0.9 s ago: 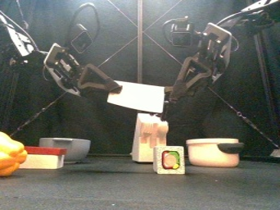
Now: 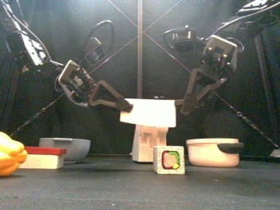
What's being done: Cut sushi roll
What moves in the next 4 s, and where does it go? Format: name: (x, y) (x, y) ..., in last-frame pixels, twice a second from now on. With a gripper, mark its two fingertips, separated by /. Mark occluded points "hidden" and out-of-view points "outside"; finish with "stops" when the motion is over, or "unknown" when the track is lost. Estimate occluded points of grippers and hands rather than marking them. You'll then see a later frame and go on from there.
white toy cleaver with dark handle: (153, 112) (155, 119) (157, 126) (158, 130) (159, 135) (158, 142) (157, 149) (156, 152) (156, 149)
left gripper: (131, 110)/(133, 106) (133, 118)/(135, 114) (134, 126)/(137, 122) (135, 131)/(137, 127) (135, 135)/(138, 132) (135, 142)/(137, 139) (134, 149)/(136, 146) (134, 152)/(136, 148) (134, 149)/(136, 145)
right gripper: (185, 115)/(181, 112) (188, 122)/(184, 119) (192, 128)/(188, 126) (193, 133)/(189, 130) (194, 137)/(190, 135) (194, 145)/(190, 142) (194, 154)/(190, 150) (192, 155)/(189, 152) (190, 152)/(186, 149)

